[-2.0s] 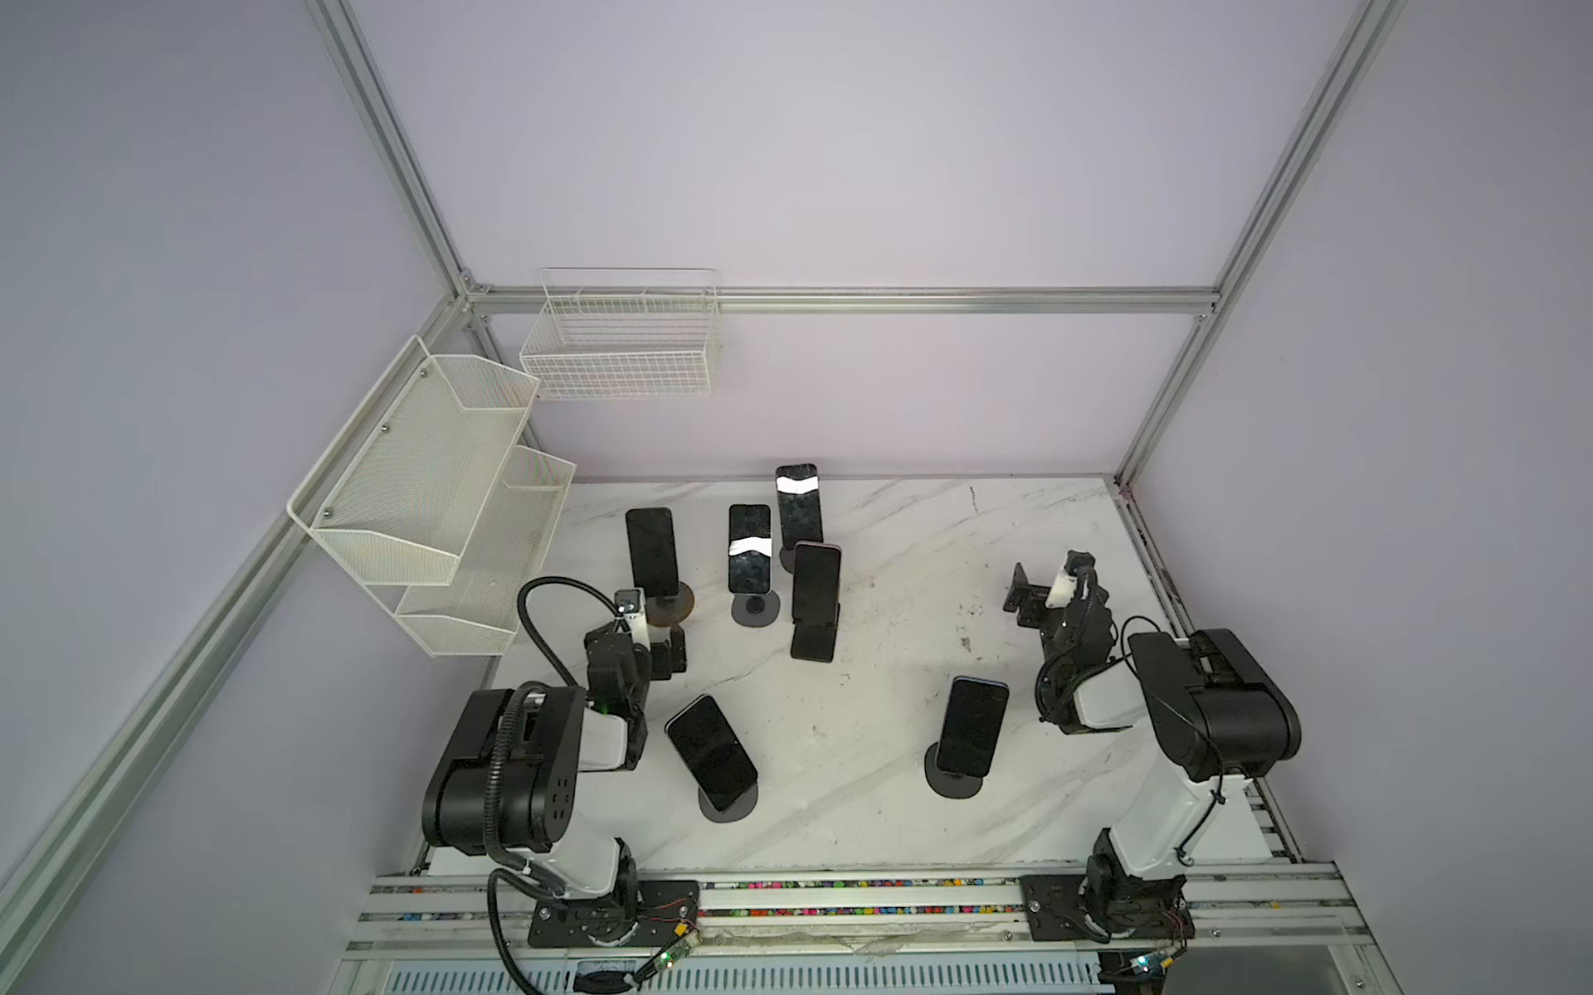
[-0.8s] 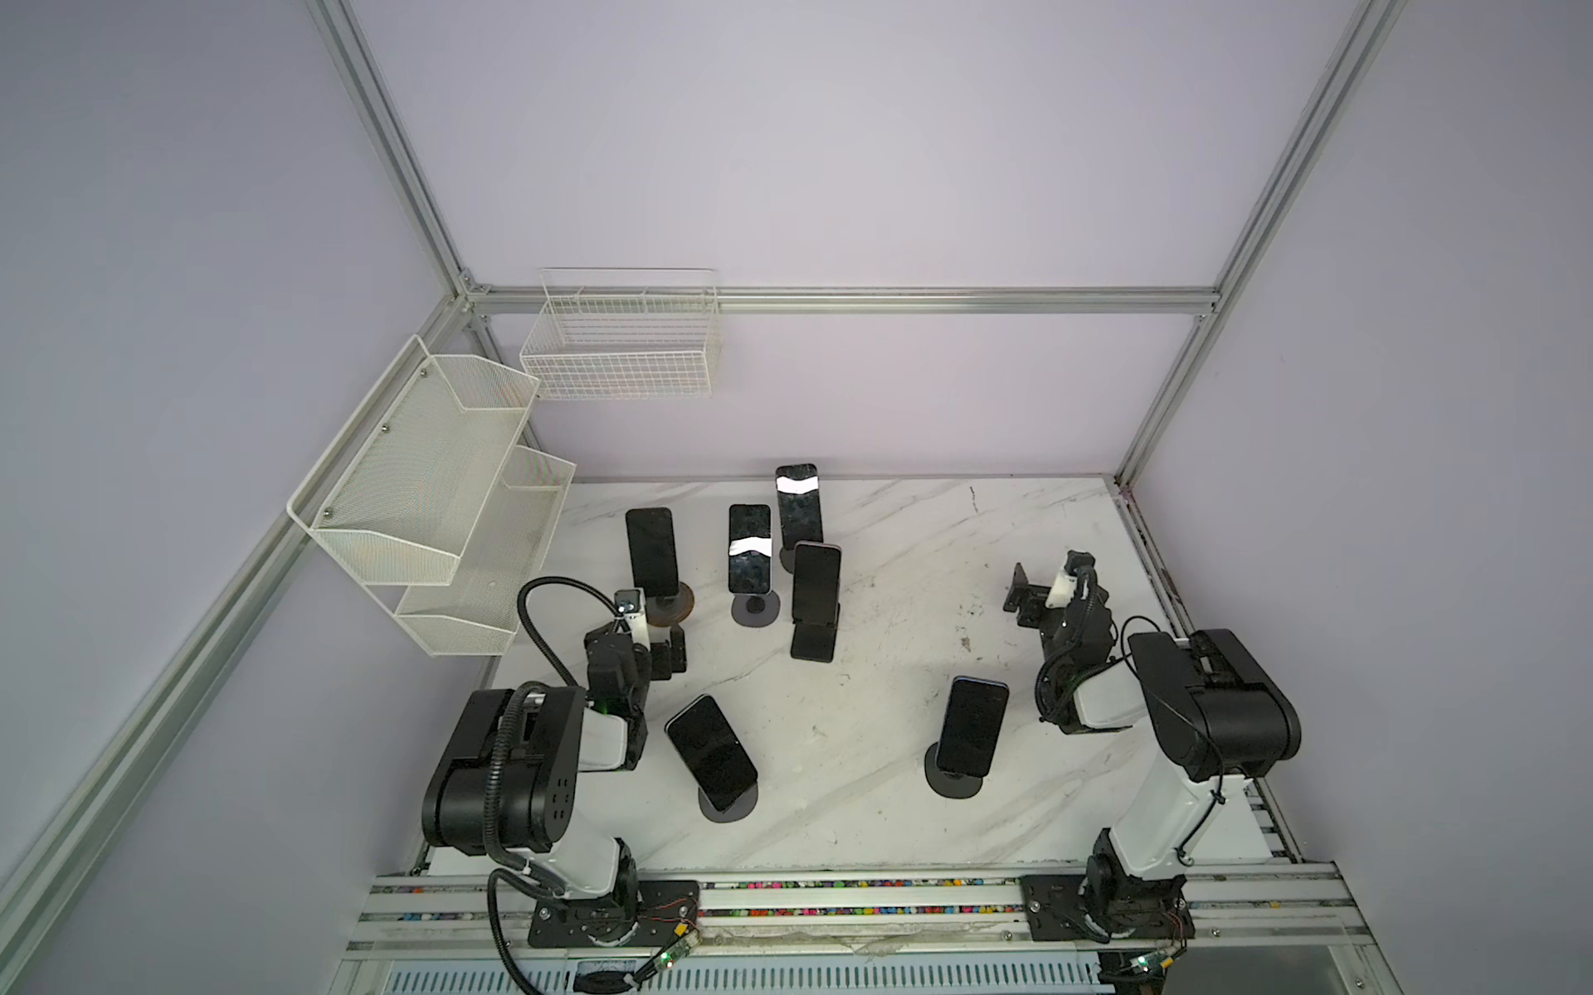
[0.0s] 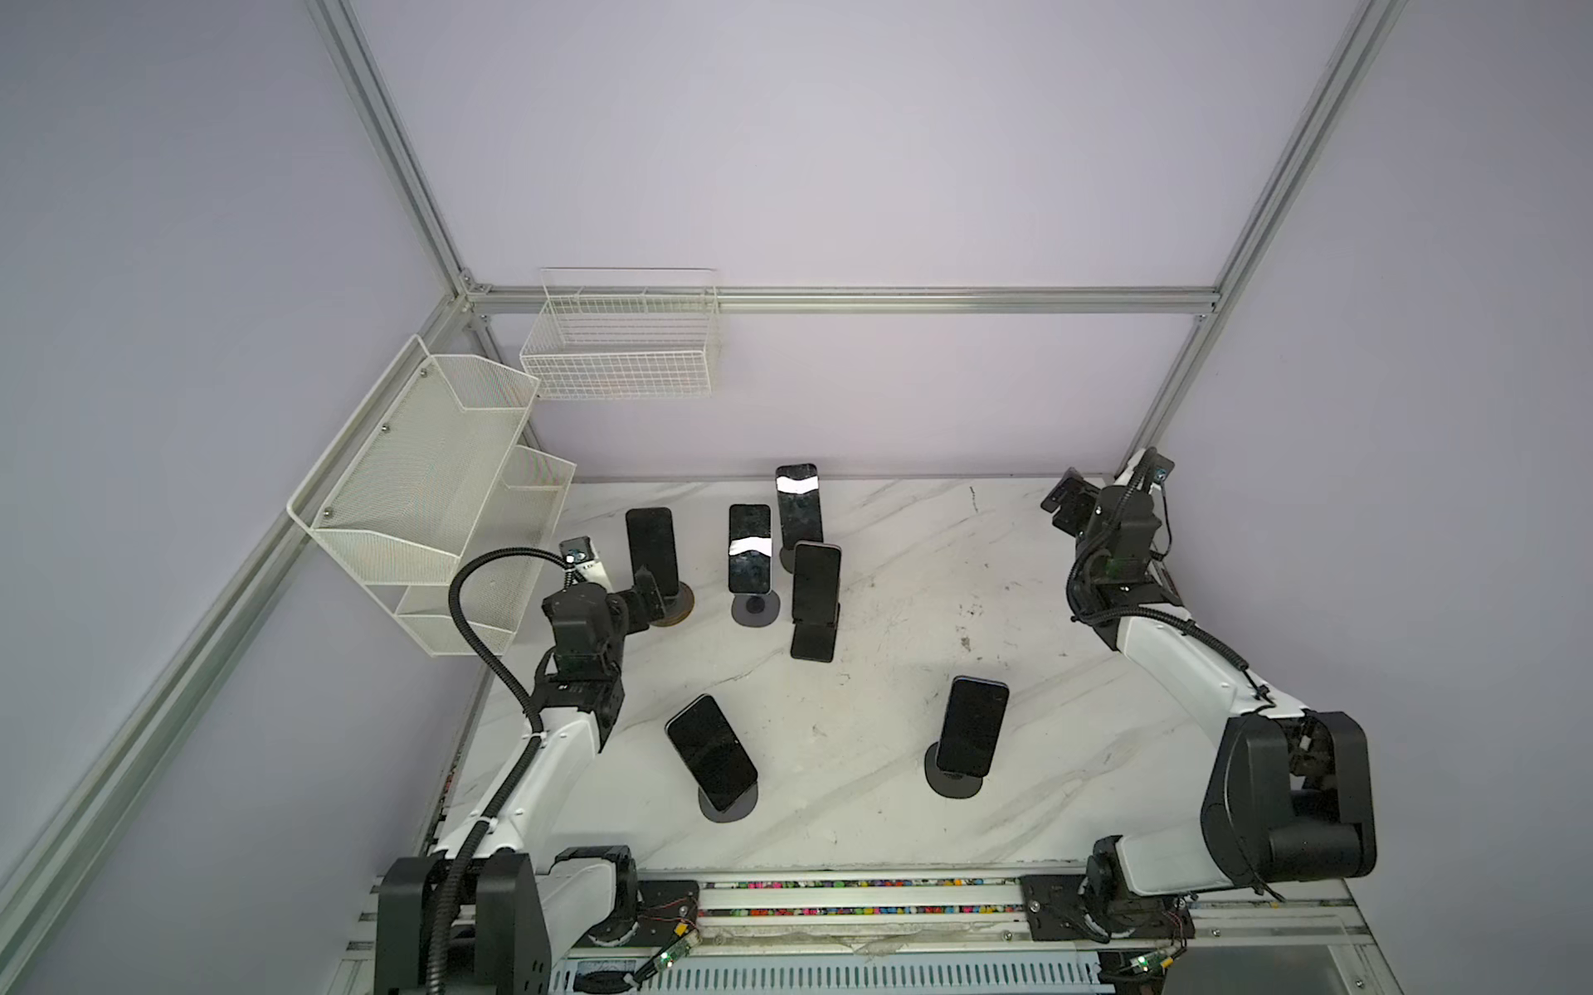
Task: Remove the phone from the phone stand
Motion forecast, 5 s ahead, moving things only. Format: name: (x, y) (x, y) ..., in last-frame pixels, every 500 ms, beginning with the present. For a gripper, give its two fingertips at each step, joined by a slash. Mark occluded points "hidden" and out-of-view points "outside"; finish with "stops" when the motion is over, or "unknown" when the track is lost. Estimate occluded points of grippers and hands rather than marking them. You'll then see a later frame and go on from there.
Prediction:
black phone: (712, 751) (712, 751) (712, 751) (712, 751) (712, 751) (712, 751) (712, 751) (712, 751) (712, 749) (818, 616) (908, 555)
robot's left gripper: (578, 586)/(643, 571) (598, 606)/(658, 579) (589, 638)/(651, 609) (581, 652)/(640, 618) (583, 657)/(641, 622) (585, 660)/(642, 625) (585, 660)/(642, 625) (587, 661)/(643, 626) (601, 652)/(655, 616) (612, 615)/(668, 584) (629, 597)/(689, 574)
robot's right gripper: (1068, 471)/(1123, 500) (897, 507)/(948, 503) (703, 631)/(751, 596) (655, 712)/(707, 664) (652, 738)/(705, 691) (656, 749)/(711, 703) (674, 759)/(722, 718) (678, 758)/(720, 722) (677, 753)/(718, 717) (769, 603)/(811, 586) (907, 517)/(950, 514)

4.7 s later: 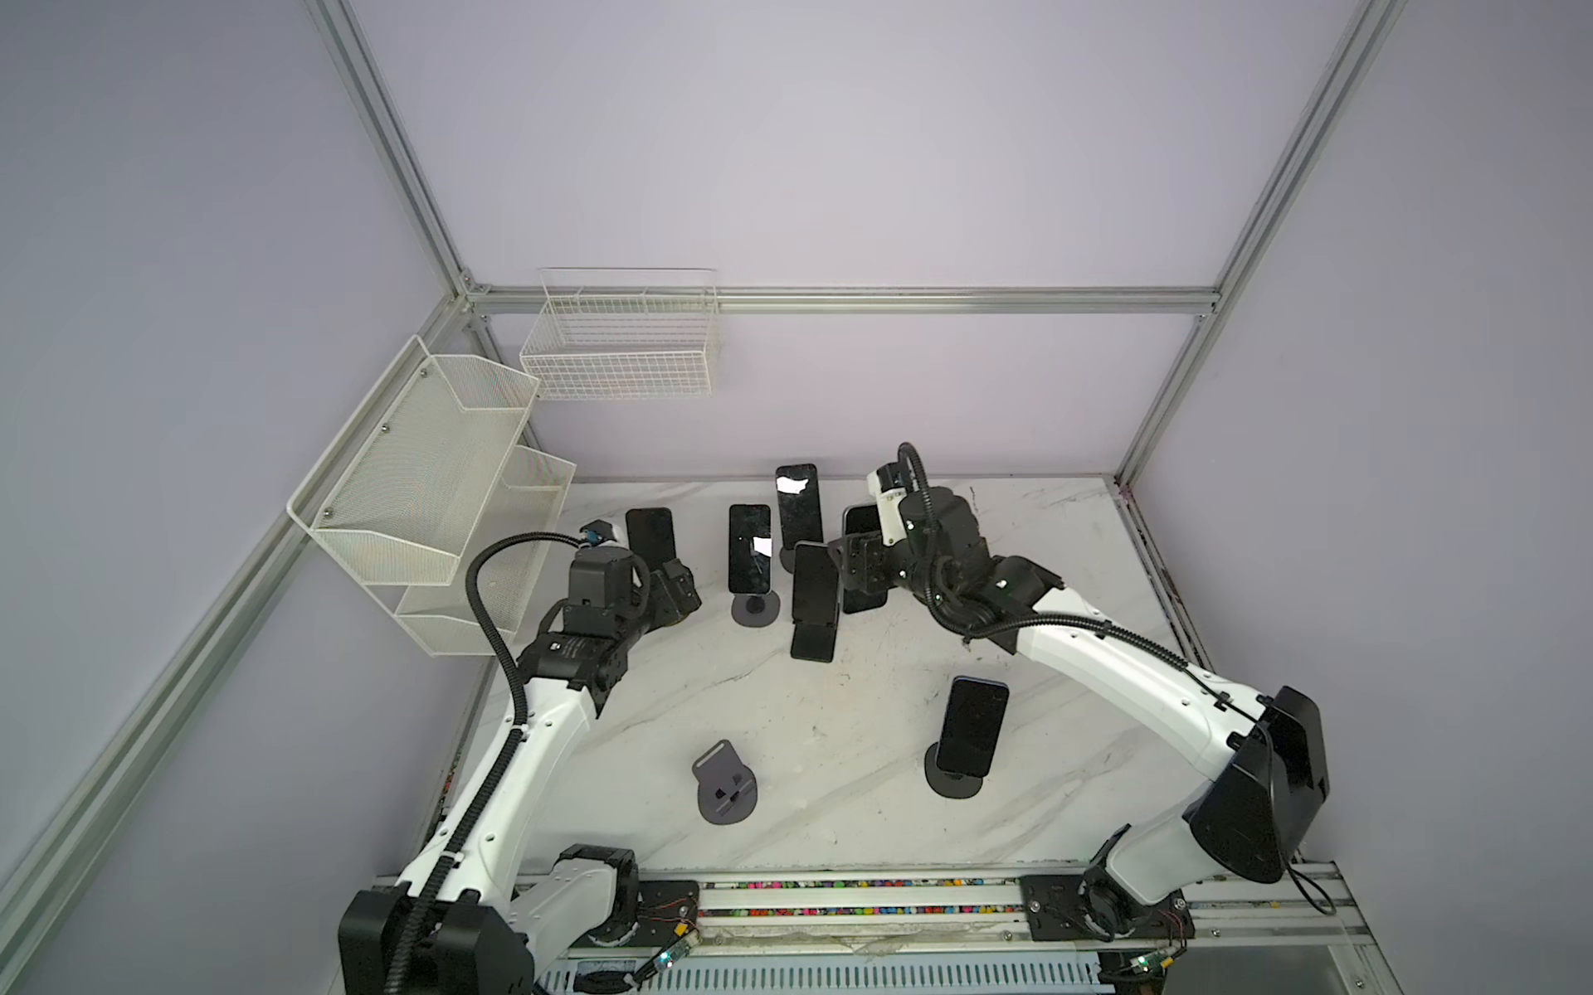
black phone: (864, 560) (937, 551) (971, 570) (971, 609) stops
robot's left gripper: (629, 599)/(688, 574) (633, 614)/(692, 594) (626, 626)/(687, 613) (615, 619)/(677, 604) stops
robot's right gripper: (830, 547)/(872, 537) (934, 517)/(977, 518) (939, 570)/(980, 570) (945, 601)/(985, 599) (948, 607)/(988, 606) (946, 600)/(989, 600) (947, 598)/(991, 598) (955, 516)/(1013, 524) (950, 590)/(1017, 598) (947, 669)/(1014, 680) (941, 697)/(1004, 713)

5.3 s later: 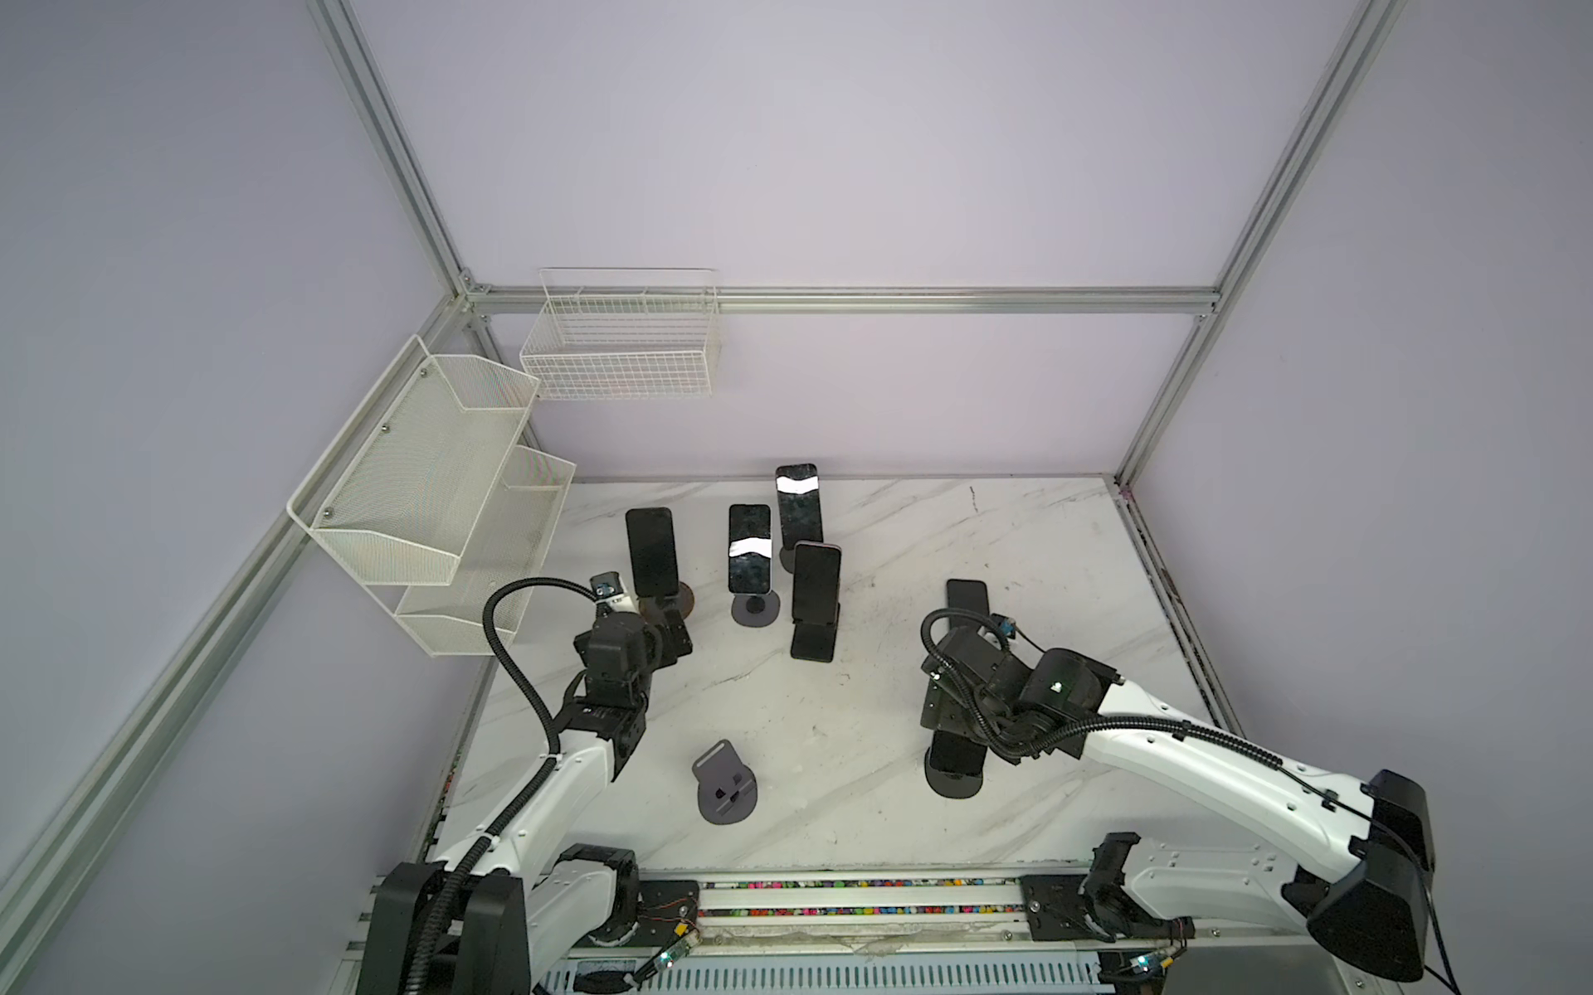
black phone: (968, 724) (968, 724) (968, 724) (964, 691) (945, 646) (932, 625) (923, 614) stops
robot's right gripper: (931, 703)/(991, 720) (944, 710)/(1003, 726) (953, 710)/(1004, 723) (946, 680)/(999, 691) (916, 619)/(970, 621) (908, 602)/(955, 599) (898, 608)/(941, 605) stops

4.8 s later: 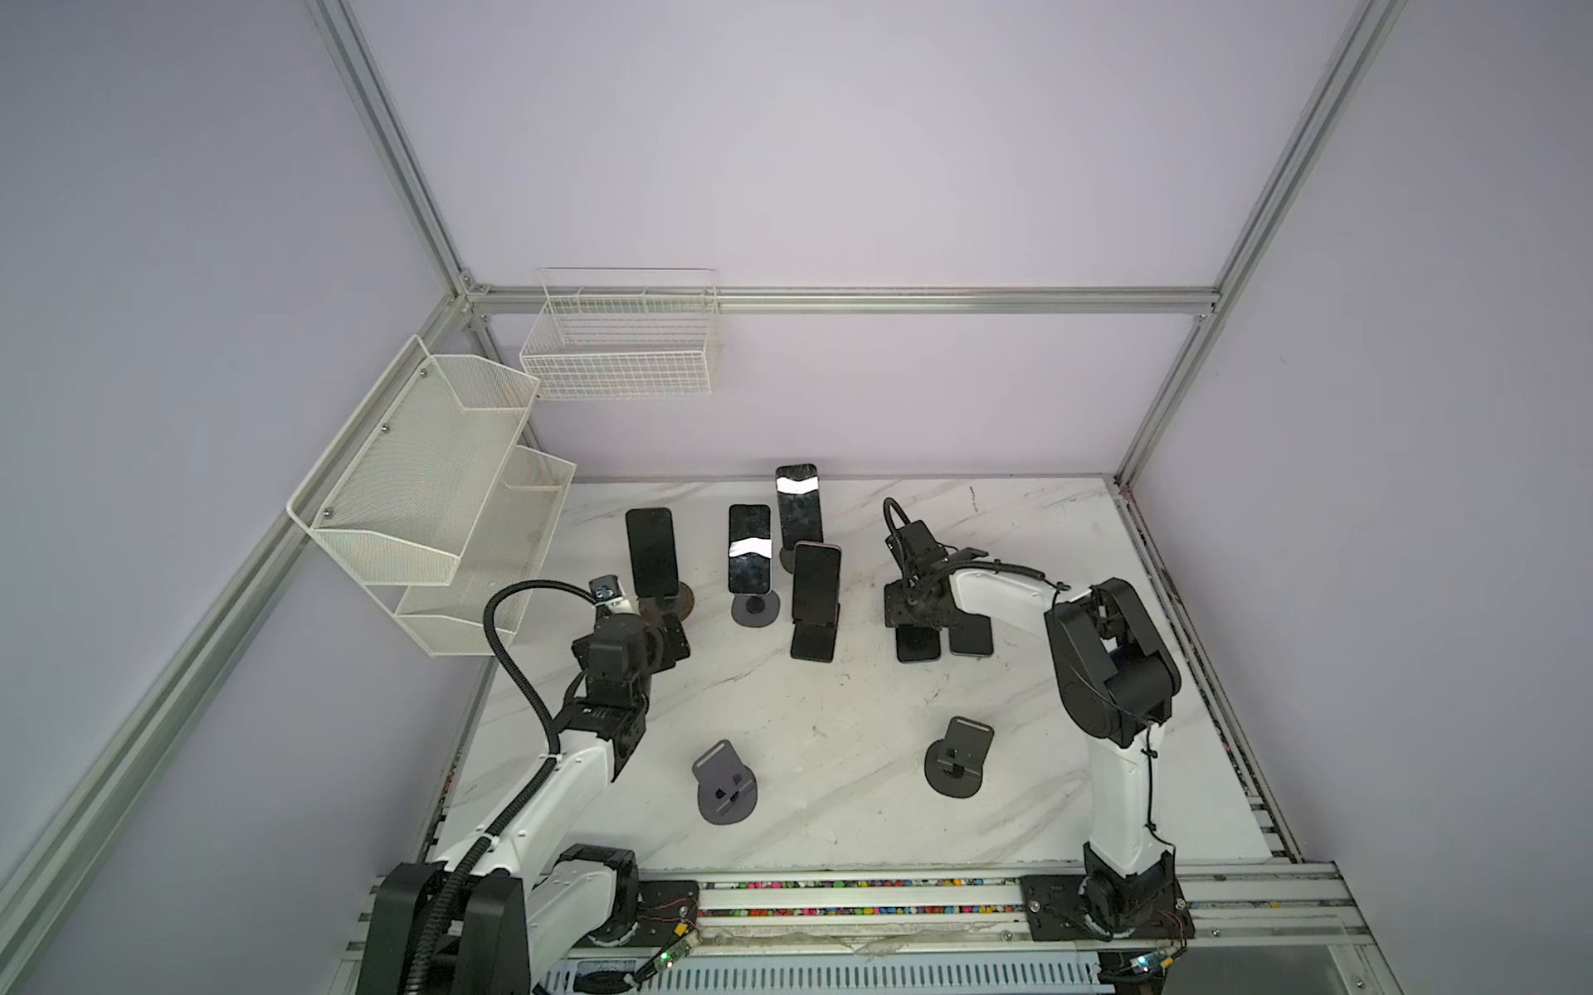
robot's left gripper: (606, 632)/(668, 614) (606, 632)/(668, 614) (606, 632)/(668, 614) (606, 632)/(668, 614) (606, 632)/(668, 614) (606, 632)/(668, 614) (599, 650)/(662, 629) (631, 616)/(690, 596) (695, 598)/(759, 596) (757, 559)/(821, 569) (779, 549)/(841, 554)
robot's right gripper: (894, 614)/(932, 614) (892, 611)/(932, 611) (890, 609)/(932, 609) (890, 608)/(933, 608) (893, 606)/(935, 607) (899, 605)/(943, 607) (899, 583)/(949, 587) (918, 529)/(974, 535) (944, 573)/(1000, 581) (960, 602)/(1014, 609) (951, 601)/(1002, 606)

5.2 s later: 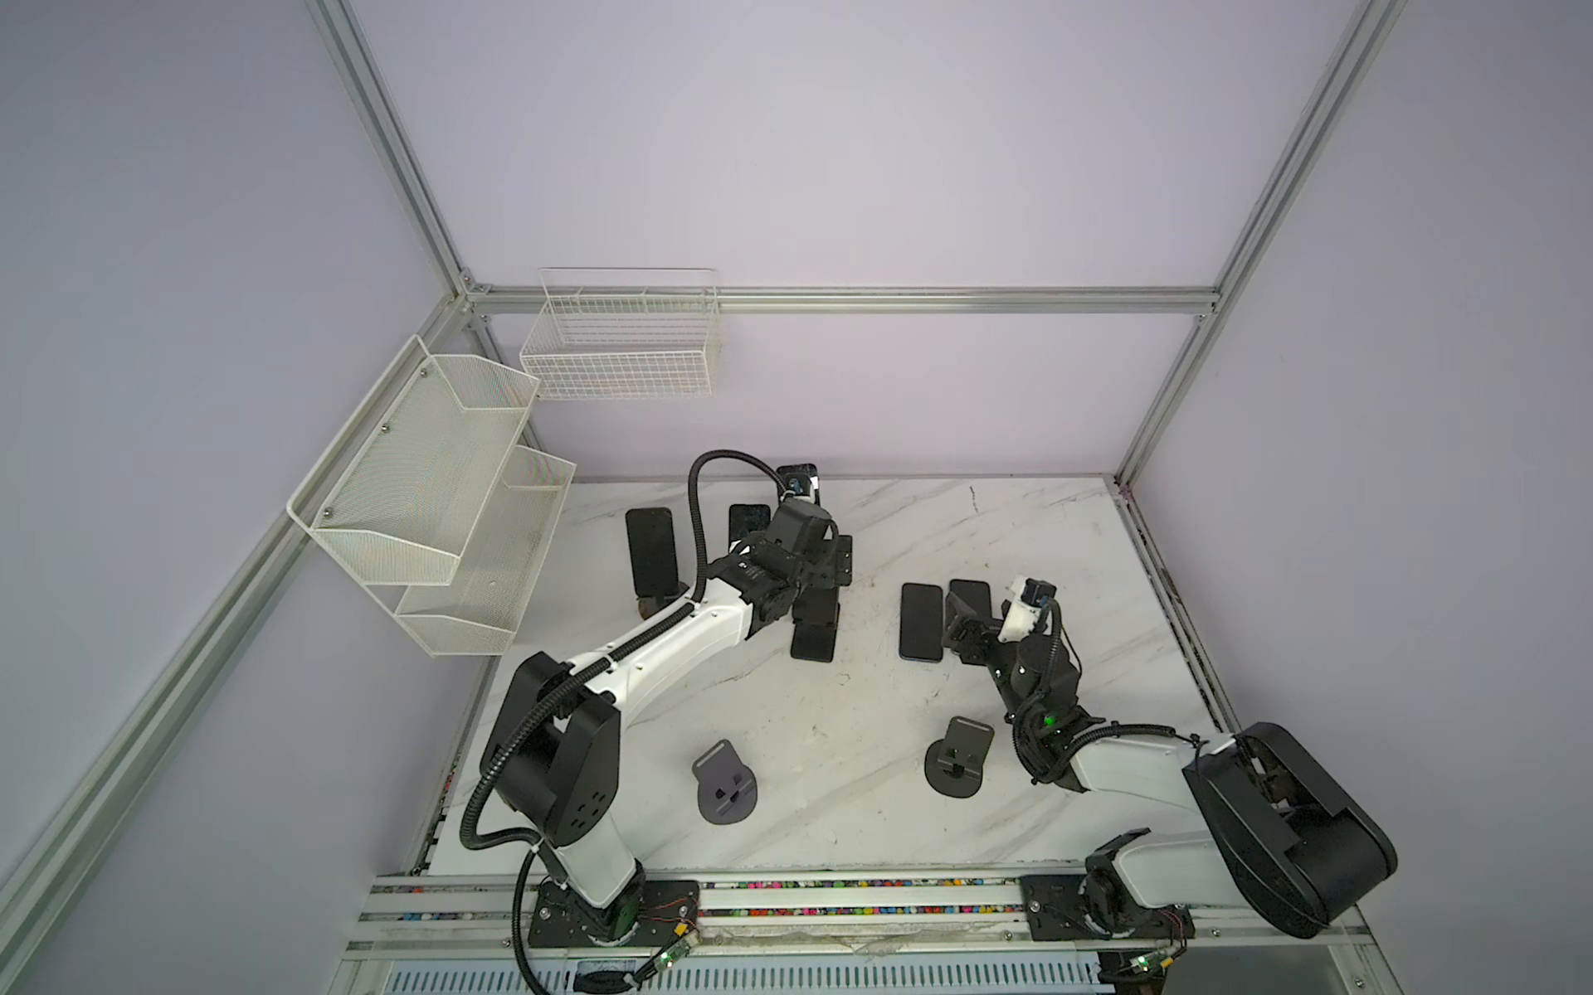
black phone: (816, 587) (816, 587) (816, 587) (816, 587) (816, 587) (816, 587) (819, 580) (819, 575) (873, 666) (874, 701) (873, 712)
robot's left gripper: (782, 545)/(843, 547) (791, 546)/(851, 548) (790, 554)/(849, 558) (795, 556)/(844, 561) (797, 568)/(842, 574) (799, 567)/(840, 573) (799, 556)/(842, 562) (800, 552)/(847, 559) (858, 643)/(902, 656) (856, 689)/(900, 698) (854, 695)/(898, 701)

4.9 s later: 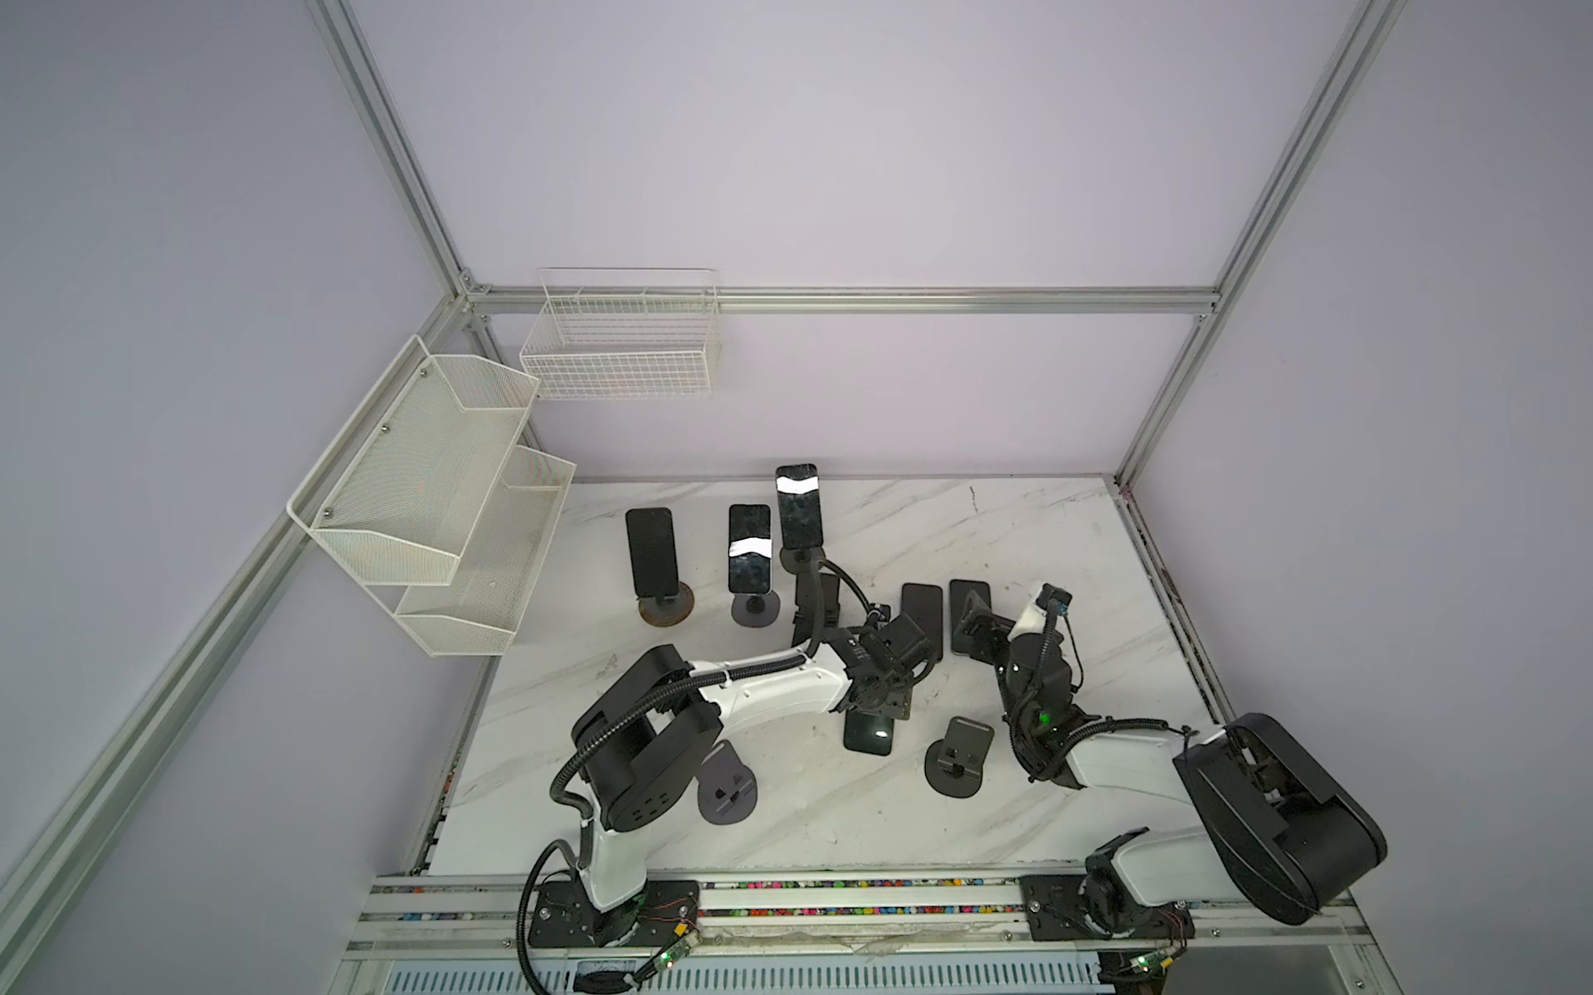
robot's left gripper: (854, 692)/(898, 699) (851, 705)/(894, 711) (853, 694)/(895, 701) (853, 681)/(897, 687) (851, 678)/(896, 683) (829, 662)/(883, 668) (733, 597)/(807, 597) (642, 579)/(716, 575) (619, 568)/(686, 559) (618, 541)/(684, 535) (609, 529)/(675, 524)
robot's right gripper: (973, 594)/(1025, 611) (974, 593)/(1026, 611) (975, 592)/(1026, 609) (974, 592)/(1025, 609) (973, 592)/(1025, 609) (967, 596)/(1019, 612) (946, 586)/(998, 596) (971, 571)/(1030, 579) (956, 580)/(1017, 582) (954, 571)/(1015, 574) (969, 556)/(1029, 562)

